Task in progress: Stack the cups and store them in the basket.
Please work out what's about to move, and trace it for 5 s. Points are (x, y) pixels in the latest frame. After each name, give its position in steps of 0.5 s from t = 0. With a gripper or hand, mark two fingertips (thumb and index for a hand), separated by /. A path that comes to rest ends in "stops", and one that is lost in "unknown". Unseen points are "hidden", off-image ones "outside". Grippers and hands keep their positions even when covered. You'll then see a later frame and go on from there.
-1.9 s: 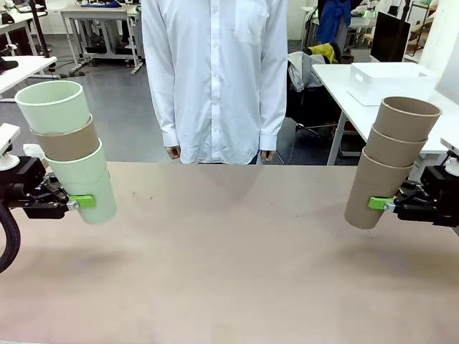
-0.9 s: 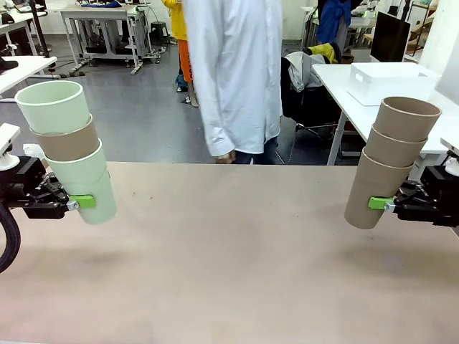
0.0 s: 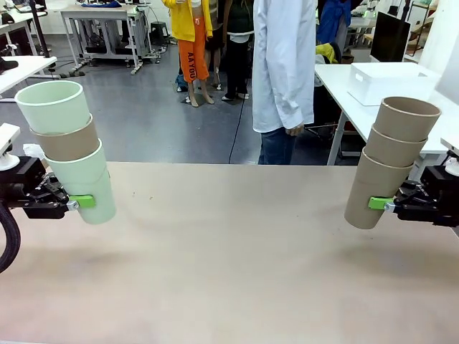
white plastic basket: (393, 84) (393, 84) (394, 83) (381, 75) (377, 54) (369, 58) (348, 70) (306, 95) (265, 119) (243, 152) (233, 191)
hand on the left: (303, 130)/(297, 135) (426, 57)/(426, 64) (432, 70)/(437, 72) (419, 76)/(420, 80) (401, 45)/(399, 55) (384, 45)/(382, 54) (347, 56)/(344, 63) (279, 83)/(275, 86) (212, 110)/(206, 110) (174, 139)/(167, 139) (156, 169)/(147, 172)
hand on the right: outside (351, 66)/(351, 72) (362, 67)/(360, 75) (354, 49)/(355, 55) (361, 37)/(367, 38) (360, 34)/(373, 37) (353, 42)/(369, 47) (337, 67)/(349, 73) (321, 92)/(329, 100) (314, 127)/(322, 135) (315, 168)/(322, 174)

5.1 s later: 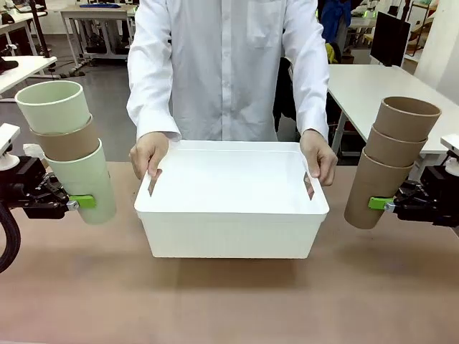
stack of brown cups: (389, 159) (389, 159) (389, 159) (389, 159) (389, 159) (392, 151) (398, 118) (351, 111) (297, 137) (266, 164) (244, 187)
hand on the left: (152, 176)/(143, 178) (151, 179)/(142, 182) (149, 179)/(141, 183) (153, 167)/(144, 174) (154, 149)/(146, 159) (158, 144)/(151, 156) (159, 141)/(153, 153) (159, 146)/(155, 156) (164, 143)/(159, 154) (166, 141)/(161, 152) (166, 138)/(162, 150)
hand on the right: (315, 176)/(322, 182) (313, 175)/(320, 182) (314, 181)/(321, 186) (320, 194)/(327, 199) (323, 202)/(326, 206) (323, 206)/(327, 210) (322, 209)/(327, 212) (324, 212)/(329, 217) (327, 212)/(332, 218) stops
robot's right gripper: (358, 182)/(368, 201) (358, 182)/(368, 201) (358, 182)/(368, 201) (358, 182)/(368, 201) (358, 182)/(368, 201) (359, 180)/(370, 198) (374, 145)/(387, 160) (339, 146)/(346, 164) (306, 162)/(308, 183) (279, 181)/(277, 205) (265, 198)/(261, 223)

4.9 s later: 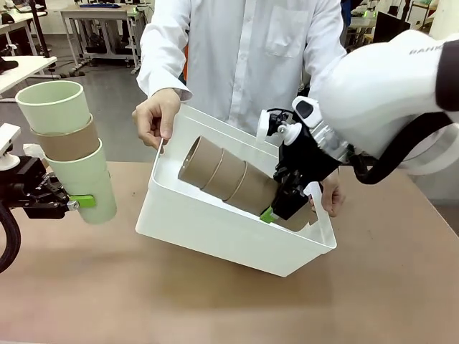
white plastic basket: (233, 193) (235, 192) (234, 191) (234, 192) (233, 193) (233, 193) (236, 193) (240, 189) (242, 187) (241, 186) (245, 185)
stack of brown cups: (245, 184) (242, 197) (239, 206) (241, 214) (243, 222) (243, 225) (247, 224) (252, 218) (256, 216) (255, 215) (244, 217)
hand on the left: (166, 138)/(161, 150) (168, 137)/(163, 149) (166, 135)/(161, 147) (165, 140)/(160, 151) (164, 144)/(159, 154) (163, 147)/(157, 156) (159, 148)/(152, 156) (153, 151)/(147, 160) (151, 156)/(146, 165) (149, 157)/(143, 166) (151, 166)/(146, 174)
hand on the right: (328, 209)/(333, 215) (328, 207)/(334, 213) (328, 205)/(333, 212) (327, 206)/(332, 212) (325, 207)/(330, 213) (324, 207)/(329, 213) (328, 201)/(334, 208) (336, 182)/(342, 190) (338, 171)/(344, 180) (336, 169)/(343, 178) (337, 156)/(343, 164)
robot's right gripper: (266, 195)/(262, 219) (261, 209)/(258, 233) (257, 218)/(253, 242) (254, 213)/(250, 240) (263, 195)/(259, 221) (292, 153)/(291, 176) (394, 119)/(402, 141) (416, 126)/(429, 147) (419, 124)/(430, 146) stops

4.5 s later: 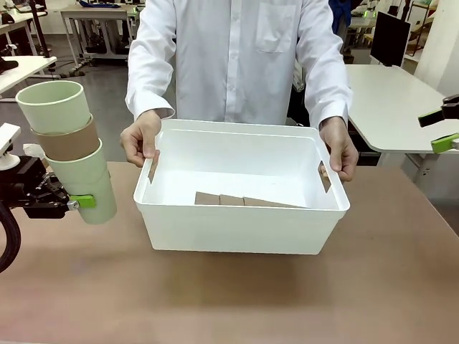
white plastic basket: (241, 186) (245, 185) (249, 183) (251, 183) (248, 185) (246, 187) (245, 189) (245, 189) (247, 189) stops
stack of brown cups: (255, 215) (244, 217) (233, 219) (223, 220) (219, 222) (216, 224) (215, 226) (215, 227) (217, 227) (218, 227) (220, 225)
stack of green and brown cups: (72, 150) (73, 149) (73, 147) (73, 141) (105, 92) (153, 78) (212, 109) (237, 124) (247, 141) (251, 158) (253, 166)
hand on the left: (149, 157)/(143, 166) (151, 166)/(146, 174) (152, 175)/(148, 182) (152, 183)/(149, 189) (148, 183)/(146, 190) (146, 184)/(143, 190) (144, 184)/(141, 190) (144, 185)/(141, 191) (146, 186)/(143, 193) (146, 186)/(143, 192) (149, 184)/(146, 190)
hand on the right: (336, 169)/(343, 178) (337, 156)/(343, 164) (337, 143)/(343, 151) (336, 133)/(342, 140) (335, 136)/(341, 143) (334, 138)/(340, 145) stops
robot's left gripper: (95, 202)/(109, 175) (95, 202)/(109, 175) (95, 202)/(109, 175) (93, 194)/(107, 168) (90, 141)/(106, 120) (139, 132)/(148, 110) (192, 154)/(193, 133) (217, 162)/(214, 142) (227, 177)/(223, 156) (229, 190)/(225, 170) (230, 197)/(226, 175)

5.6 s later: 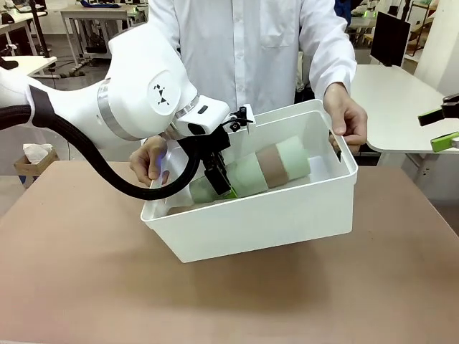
white plastic basket: (254, 183) (256, 186) (257, 186) (256, 183) (256, 179) (257, 175) (258, 168) (254, 142) (243, 125) (232, 118) (221, 111)
stack of brown cups: (224, 219) (227, 221) (226, 219) (223, 212) (222, 206) (222, 200) (223, 192) (222, 163) (217, 142) (209, 134) (200, 127)
stack of green and brown cups: (251, 173) (240, 186) (239, 188) (236, 185) (236, 180) (235, 175) (236, 168) (235, 144) (230, 127) (221, 120) (212, 114)
hand on the left: (153, 178)/(151, 185) (158, 181)/(153, 186) (159, 175)/(156, 182) (158, 163)/(155, 172) (160, 153)/(155, 162) (161, 142)/(155, 152) (163, 135)/(156, 145) (167, 107)/(162, 117) (174, 95)/(169, 103) (169, 91)/(164, 98) (157, 86)/(152, 93)
hand on the right: (340, 133)/(345, 140) (341, 140)/(346, 147) (345, 145)/(351, 152) (349, 150)/(354, 158) (351, 150)/(356, 158) (352, 150)/(358, 158) (352, 141)/(357, 149) (340, 114)/(346, 125) (318, 100)/(324, 110) (301, 94)/(307, 103) (287, 84)/(293, 93)
robot's left gripper: (233, 199)/(229, 176) (232, 199)/(229, 175) (207, 163)/(212, 143) (127, 114)/(142, 98) (30, 115)/(54, 92) (27, 119)/(50, 96) stops

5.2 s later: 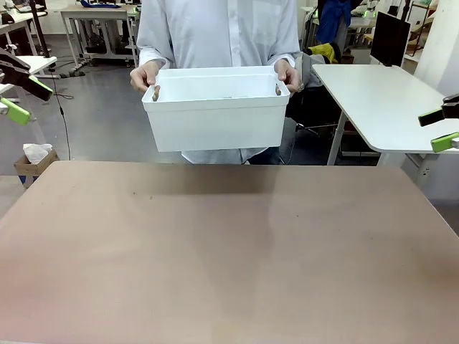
white plastic basket: (217, 107) (275, 92) (329, 74) (363, 57) (374, 58) (382, 70) (391, 81) (396, 88) stops
stack of brown cups: (196, 124) (258, 108) (318, 89) (360, 73) (374, 73) (384, 84) (393, 95) (399, 102) stops
stack of green and brown cups: (208, 111) (264, 97) (318, 80) (354, 67) (366, 68) (375, 79) (383, 90) (389, 97) stops
hand on the left: (151, 83)/(147, 91) (219, 73)/(217, 83) (298, 60)/(298, 70) (367, 48)/(366, 56) (388, 51)/(387, 58) (402, 65)/(400, 72) (416, 78)/(413, 85) (424, 86)/(420, 93) (424, 87)/(420, 94) (415, 80)/(411, 88) (402, 70)/(398, 79)
hand on the right: (282, 79)/(288, 87) (320, 59)/(328, 64) (350, 38)/(360, 41) (356, 24)/(367, 27) (350, 24)/(360, 27) outside outside outside (384, 62)/(391, 63) (377, 55)/(384, 54) (364, 45)/(372, 39)

